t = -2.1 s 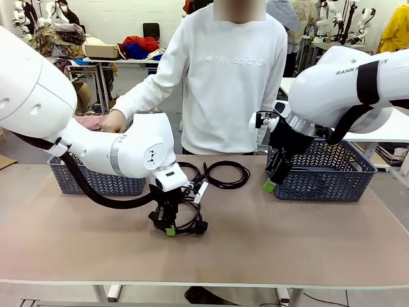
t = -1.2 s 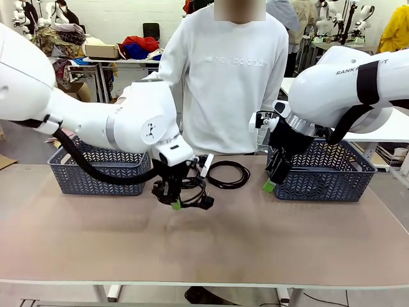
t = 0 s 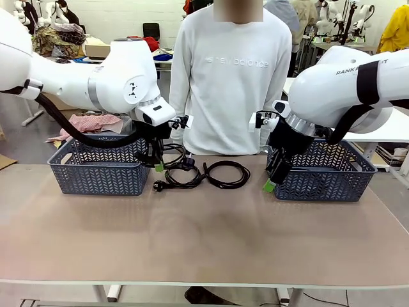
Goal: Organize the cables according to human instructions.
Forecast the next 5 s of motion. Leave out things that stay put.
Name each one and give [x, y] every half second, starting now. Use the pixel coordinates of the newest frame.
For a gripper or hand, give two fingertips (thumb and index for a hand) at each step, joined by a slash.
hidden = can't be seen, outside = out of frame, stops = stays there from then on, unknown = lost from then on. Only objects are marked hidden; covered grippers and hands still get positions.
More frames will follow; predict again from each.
coiled black power cable: [165, 157] [165, 157] [142, 146] [116, 136] [107, 139] [108, 144] [108, 154] [108, 171] stops
robot's left gripper: [161, 170]/[162, 167] [160, 169]/[161, 166] [141, 157]/[143, 154] [111, 146]/[112, 143] [100, 150]/[101, 147] [103, 155]/[104, 152] [102, 158]/[105, 151] [100, 156]/[106, 143] [100, 155]/[108, 140] [102, 155]/[109, 141] [111, 156]/[116, 141]

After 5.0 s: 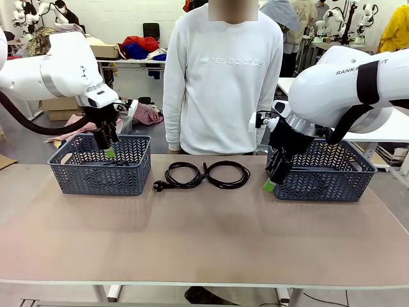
hand on the left: [181, 163]/[178, 170] [182, 163]/[178, 170] [182, 163]/[179, 170] [183, 163]/[179, 170] outside outside outside outside [110, 134]/[101, 143] outside [111, 134]/[103, 144]
robot's left gripper: [111, 156]/[116, 141] [131, 169]/[134, 153] [145, 188]/[147, 168] [148, 191]/[150, 172] [148, 191]/[150, 171] [148, 191]/[150, 171] [148, 191]/[150, 171] [148, 191]/[150, 171] [153, 191]/[156, 171] [168, 191]/[170, 173] [174, 190]/[175, 172]

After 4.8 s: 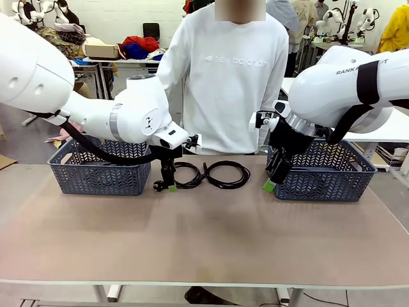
robot's left gripper: [173, 190]/[174, 172] [175, 189]/[176, 171] [176, 189]/[177, 172] [178, 191]/[179, 174] [179, 192]/[180, 176] [180, 193]/[181, 177] [181, 195]/[182, 180] [181, 196]/[182, 182] [182, 197]/[183, 183] [183, 197]/[183, 186] [182, 195]/[182, 191]

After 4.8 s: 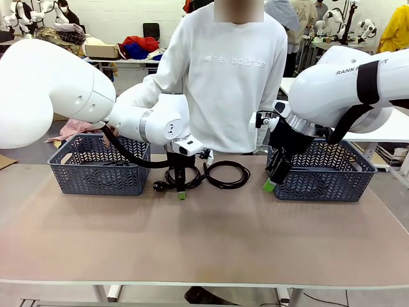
coiled black power cable: [181, 177] [180, 180] [180, 179] [181, 169] [182, 149] [170, 129] [141, 123] [111, 127] [105, 137] [107, 145] [110, 149]
robot's left gripper: [182, 197]/[183, 190] [182, 192]/[182, 191] [182, 192]/[182, 190] [182, 180]/[182, 178] [185, 158]/[186, 156] [174, 137]/[175, 134] [143, 126]/[144, 123] [110, 132]/[111, 129] [103, 143]/[104, 140] [106, 152]/[107, 150] [108, 155]/[109, 152]

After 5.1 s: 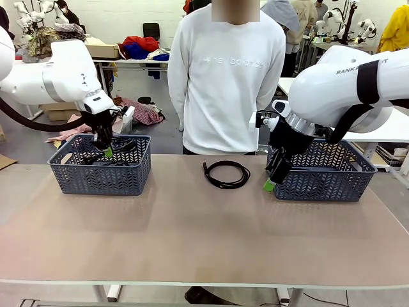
coiled black power cable: [111, 150] [112, 165] stops
robot's left gripper: [109, 156]/[111, 152] [106, 156]/[112, 146] [105, 152]/[112, 138] [106, 150]/[112, 137] [107, 151]/[113, 137] [127, 153]/[128, 139] [146, 170]/[144, 155] [155, 186]/[152, 171] [157, 191]/[155, 176] stops

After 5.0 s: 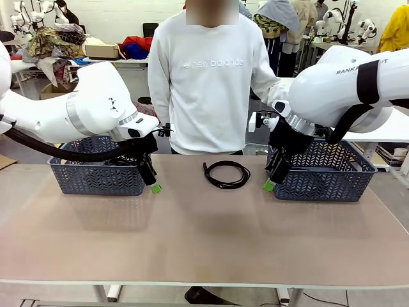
hand on the right: outside [304, 139]/[311, 151] [310, 136]/[317, 147] [316, 134]/[323, 146] [321, 135]/[329, 149] stops
robot's right gripper: [270, 172]/[266, 189] [270, 172]/[266, 189] [270, 172]/[266, 189] [259, 165]/[251, 178] [245, 160]/[231, 170] [237, 159]/[222, 168] [236, 159]/[221, 168] [235, 163]/[218, 171] [229, 165]/[209, 171] [223, 168]/[203, 174] [220, 170]/[200, 176]

